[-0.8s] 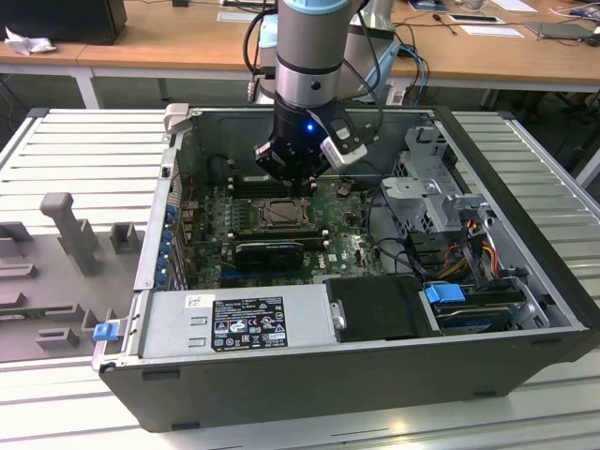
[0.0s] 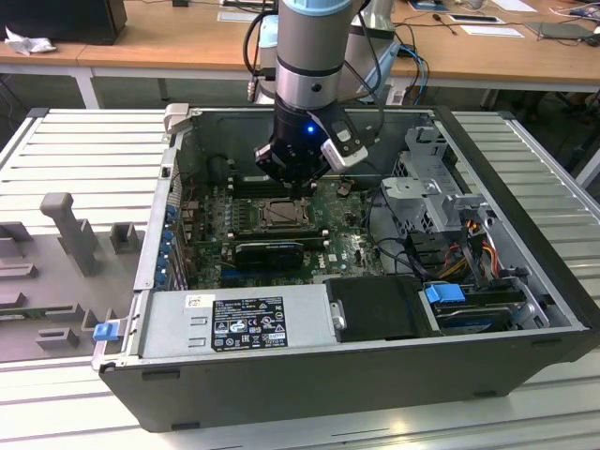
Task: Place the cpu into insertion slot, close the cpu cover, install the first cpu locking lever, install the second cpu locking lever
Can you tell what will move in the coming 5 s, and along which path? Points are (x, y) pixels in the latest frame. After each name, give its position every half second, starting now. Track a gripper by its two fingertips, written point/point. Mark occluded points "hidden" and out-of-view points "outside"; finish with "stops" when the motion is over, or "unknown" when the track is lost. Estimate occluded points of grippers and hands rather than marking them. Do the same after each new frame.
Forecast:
gripper: (295, 198)/(294, 198) (295, 199)/(295, 199) (295, 200)/(295, 200) (295, 199)/(295, 199) (296, 201)/(295, 201) (296, 203)/(295, 203) (296, 204)/(296, 204) (296, 208)/(296, 208) (289, 212)/(288, 212) (282, 216)/(281, 216) (275, 224)/(274, 224)

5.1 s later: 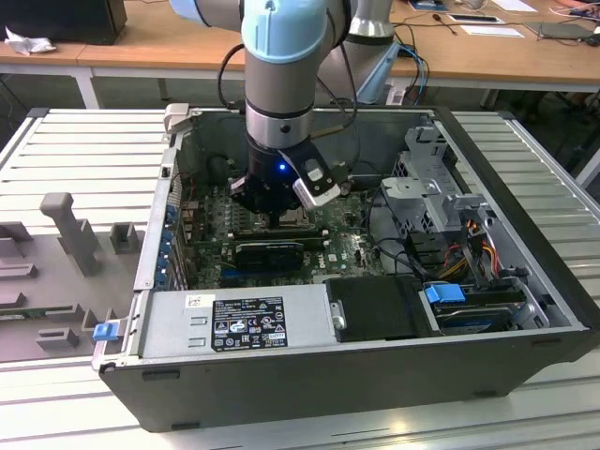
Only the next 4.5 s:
gripper: (274, 225)/(274, 225) (269, 225)/(269, 225) (264, 226)/(263, 226) (261, 230)/(260, 230) (260, 230)/(260, 230) (259, 229)/(259, 229) (259, 228)/(259, 228) (258, 226)/(258, 226) stops

